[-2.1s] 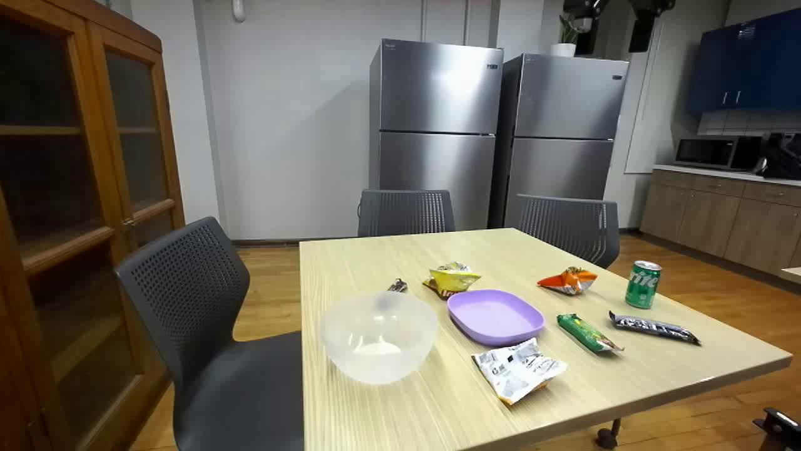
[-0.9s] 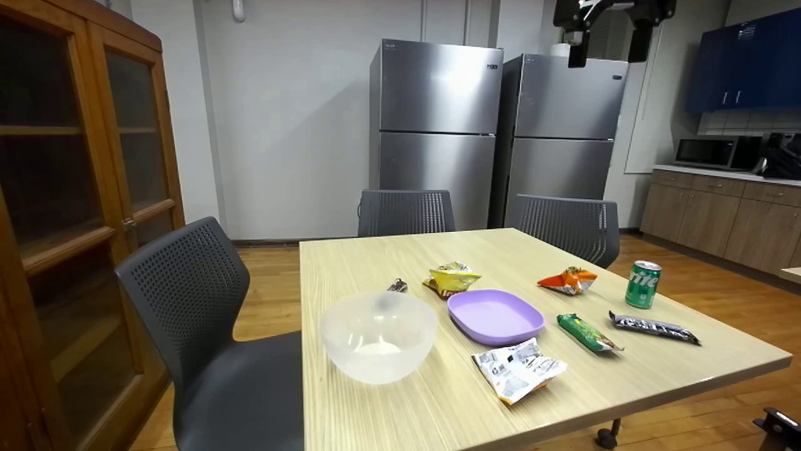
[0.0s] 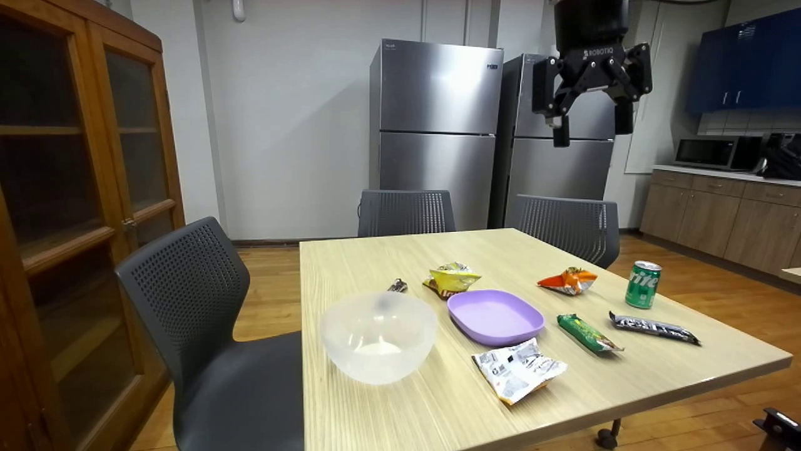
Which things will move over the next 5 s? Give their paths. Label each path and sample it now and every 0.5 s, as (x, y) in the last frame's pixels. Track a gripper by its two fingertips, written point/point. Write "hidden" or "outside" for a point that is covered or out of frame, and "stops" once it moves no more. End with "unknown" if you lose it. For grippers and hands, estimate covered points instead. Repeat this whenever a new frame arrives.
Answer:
gripper: (619, 134)/(564, 146) (605, 165)/(553, 178) (605, 169)/(553, 182) (601, 175)/(552, 188) (560, 216)/(532, 234) (535, 233)/(526, 254) (521, 255)/(533, 278) (514, 282)/(540, 308) (520, 309)/(553, 336) (526, 325)/(561, 352) (523, 334)/(558, 362)

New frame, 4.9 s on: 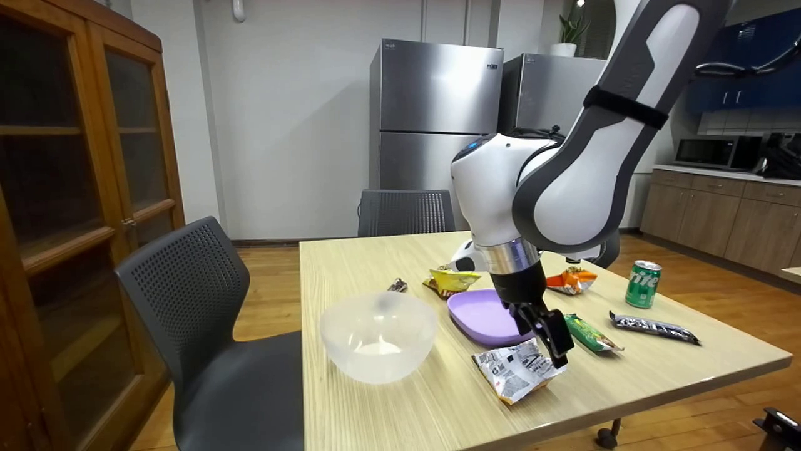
white and orange snack bag: (517, 372) (517, 372) (517, 372) (517, 372) (517, 368) (515, 354) (508, 305) (487, 266) (448, 254) (414, 258) (390, 276)
gripper: (524, 333)/(559, 362) (517, 336)/(550, 364) (512, 337)/(541, 365) (519, 346)/(531, 358) (526, 350)/(526, 350) (525, 338)/(525, 338) (518, 292)/(518, 293) (498, 257)/(498, 257) (459, 245)/(459, 245) (422, 247)/(422, 248) (401, 268)/(401, 268)

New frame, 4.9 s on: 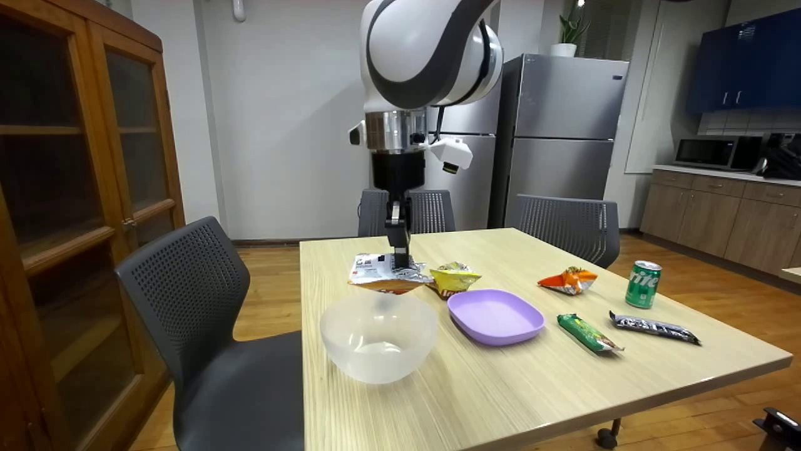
white and orange snack bag: (390, 273) (385, 291) (382, 320) (383, 352) stops
gripper: (402, 265)/(402, 265) (396, 286)/(396, 286) (396, 287)/(395, 291) (399, 269)/(393, 285) (421, 232)/(410, 249) (422, 234)/(411, 251) (422, 234)/(411, 251) (425, 237)/(414, 254) (453, 244)/(437, 257) (470, 247)/(449, 258) (471, 256)/(445, 265)

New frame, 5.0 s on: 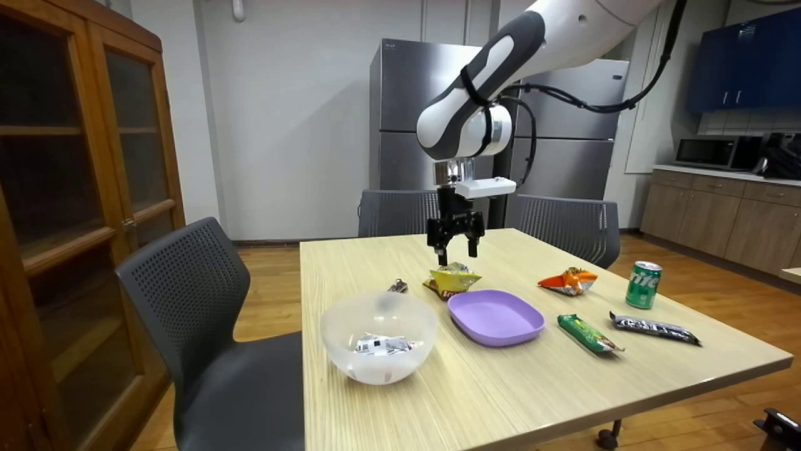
yellow chip bag: (452, 281) (452, 281) (452, 281) (452, 281) (452, 281) (451, 281) (441, 267) (426, 244) (409, 228) (400, 232) (387, 249)
gripper: (471, 256)/(445, 265) (473, 259)/(444, 265) (476, 262)/(447, 267) (475, 268)/(446, 273) (468, 270)/(452, 273) (461, 273)/(460, 273) (457, 268)/(456, 268) (438, 238)/(437, 238) (421, 215)/(420, 215) (415, 216)/(415, 216) (405, 235)/(405, 235)

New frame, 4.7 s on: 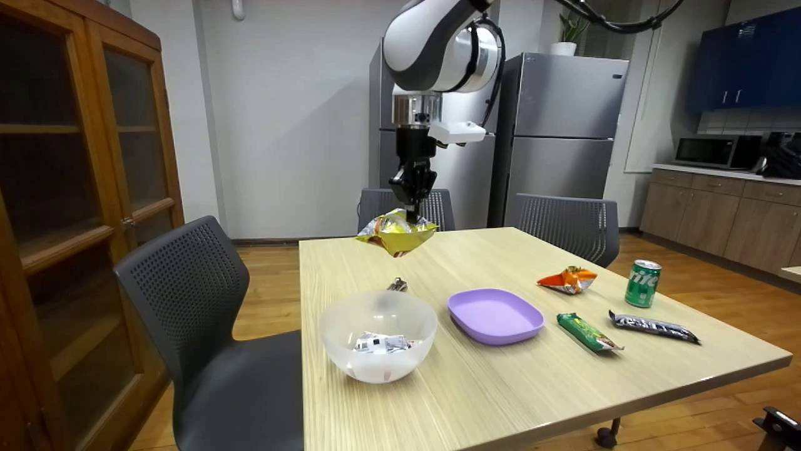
yellow chip bag: (397, 233) (383, 257) (374, 275) (371, 292) (375, 310) (378, 321) stops
gripper: (413, 222)/(413, 222) (400, 242)/(400, 242) (390, 258)/(389, 258) (389, 272)/(389, 272) (393, 287)/(393, 288) (395, 278)/(392, 294) (407, 253)/(399, 275) (413, 251)/(404, 272) (413, 251)/(404, 272) (414, 251)/(404, 273) (412, 264)/(387, 280)

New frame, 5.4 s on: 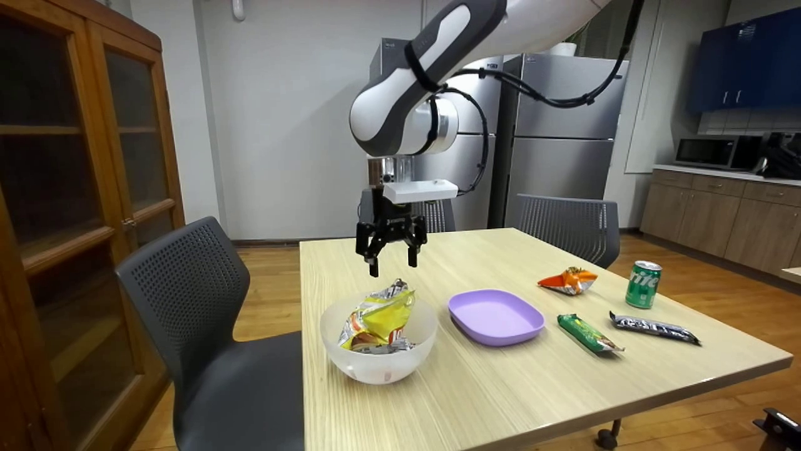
gripper: (411, 266)/(377, 276) (415, 264)/(377, 269) (414, 270)/(374, 272) (413, 283)/(375, 284) (415, 290)/(378, 291) stops

